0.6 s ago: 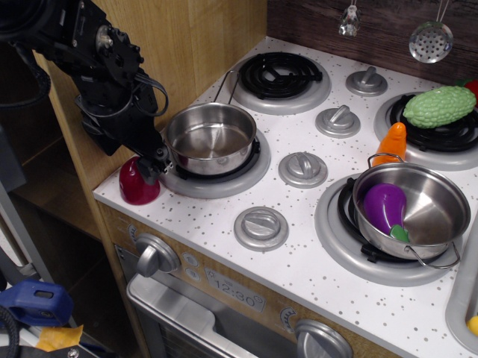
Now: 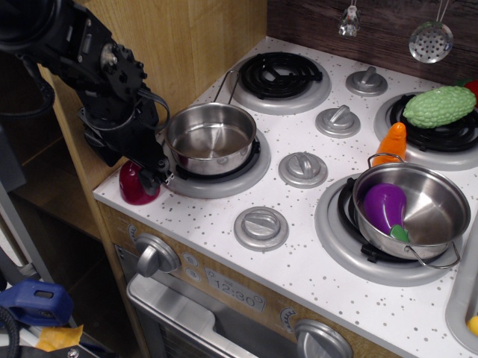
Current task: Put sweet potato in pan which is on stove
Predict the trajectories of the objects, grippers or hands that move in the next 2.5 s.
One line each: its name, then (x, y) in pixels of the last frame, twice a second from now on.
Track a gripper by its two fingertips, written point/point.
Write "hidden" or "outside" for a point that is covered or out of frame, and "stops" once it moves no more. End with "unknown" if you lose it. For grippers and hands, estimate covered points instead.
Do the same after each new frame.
dark red toy sweet potato: (139, 181) (139, 181) (137, 163) (145, 139) (190, 110) (204, 125)
black robot gripper: (151, 193)/(111, 165) (154, 202)/(116, 177) (154, 185)/(118, 162) (163, 160)/(128, 138) (207, 131)/(175, 107) (220, 145)/(188, 122)

